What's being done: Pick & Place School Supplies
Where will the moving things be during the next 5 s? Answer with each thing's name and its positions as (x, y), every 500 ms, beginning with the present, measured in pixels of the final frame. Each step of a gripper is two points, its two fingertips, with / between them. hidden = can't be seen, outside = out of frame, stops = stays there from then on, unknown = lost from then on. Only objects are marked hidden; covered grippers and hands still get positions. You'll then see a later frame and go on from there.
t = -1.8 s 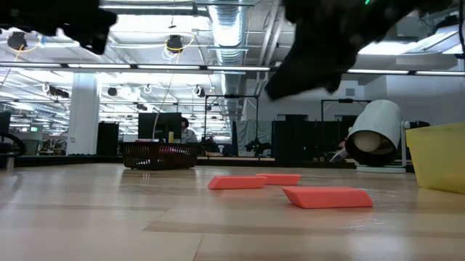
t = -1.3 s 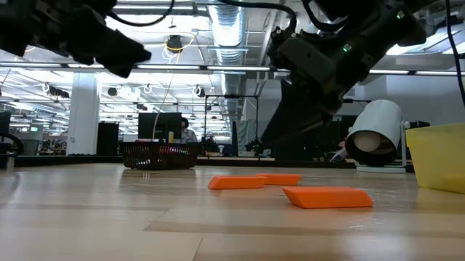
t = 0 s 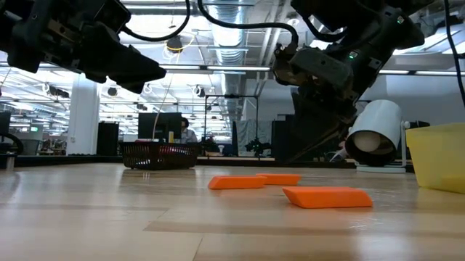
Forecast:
pink-orange eraser: (237, 182) (237, 182) (235, 182) (228, 182) stops
robot's right gripper: (281, 160)/(281, 160) (280, 159)/(280, 159) (281, 160)/(281, 160) (262, 190)/(262, 190) (260, 158)/(260, 158) (266, 174)/(266, 174) (261, 171)/(261, 171) (261, 171)/(261, 171) (263, 160)/(263, 160) (268, 167)/(268, 167) (274, 173)/(274, 173)

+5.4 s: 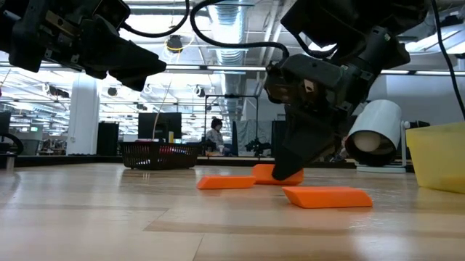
robot's right gripper: (275, 177)/(275, 177) (272, 177)/(272, 177) (258, 168)/(258, 168) (276, 174)/(276, 174) (271, 167)/(271, 167) (275, 173)/(275, 173) (266, 166)/(266, 166) (272, 169)/(272, 169) (275, 175)/(275, 175) (265, 186)/(265, 186) (273, 166)/(273, 166)

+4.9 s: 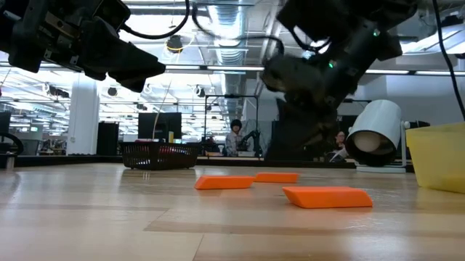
robot's left gripper: (164, 68)/(157, 63) (164, 69)/(157, 63) (164, 69)/(156, 64) (163, 69)/(156, 64) (163, 70)/(156, 65) (163, 71)/(156, 66) (163, 71)/(156, 66) (162, 75)/(155, 70) (181, 102)/(177, 99) (233, 142)/(230, 142) (250, 136)/(248, 135)
robot's right gripper: (263, 159)/(263, 159) (278, 169)/(278, 169) (278, 169)/(278, 169) (279, 182)/(279, 182) (276, 184)/(276, 184) (274, 184)/(274, 184) (271, 177)/(271, 177) (262, 117)/(266, 120) (261, 79)/(265, 87) (282, 6)/(284, 18) (290, 6)/(292, 18)

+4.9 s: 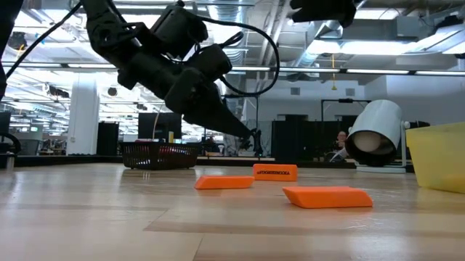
pink-orange eraser: (275, 173) (275, 173) (275, 173) (275, 173) (275, 173) (274, 170) (245, 148) (127, 103) (10, 58) hidden hidden
robot's left gripper: (250, 136)/(248, 135) (252, 135)/(250, 133) (284, 140)/(284, 138) (276, 167)/(275, 168) (273, 171)/(272, 170) (270, 190)/(270, 191) (263, 152)/(262, 153) (169, 77)/(168, 76) (8, 66)/(1, 62) outside outside
robot's right gripper: (292, 7)/(293, 18) outside/(288, 11) outside/(284, 4) outside/(286, 8) outside/(286, 8) outside/(286, 7) outside/(285, 7) outside/(283, 1) outside stops

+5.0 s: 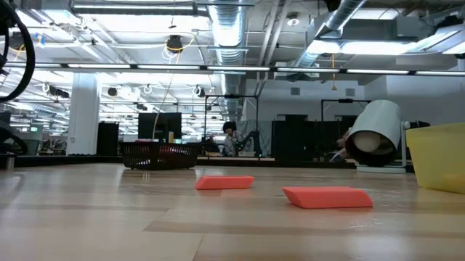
robot's left gripper: outside outside outside (136, 60)/(124, 53) (216, 103)/(213, 100) (224, 126)/(227, 118) (225, 153)/(226, 151) (222, 159)/(222, 159) (219, 158)/(219, 158) (237, 174)/(237, 174) (238, 169)/(238, 169)

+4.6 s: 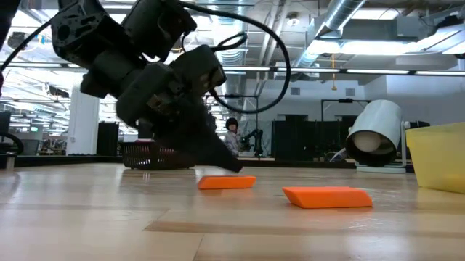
pink-orange eraser: (227, 182) (225, 179) (222, 176) (221, 175) (221, 175) (221, 175) (221, 175) (221, 175) (221, 175) (221, 175) (181, 150)
robot's left gripper: (240, 171)/(240, 171) (236, 171)/(236, 171) (229, 179)/(229, 179) (206, 199)/(206, 199) (212, 178)/(212, 178) (210, 142)/(210, 140) (201, 142)/(200, 133) (214, 149)/(216, 143) (216, 178)/(218, 177) (213, 186)/(213, 187) (214, 156)/(214, 156)

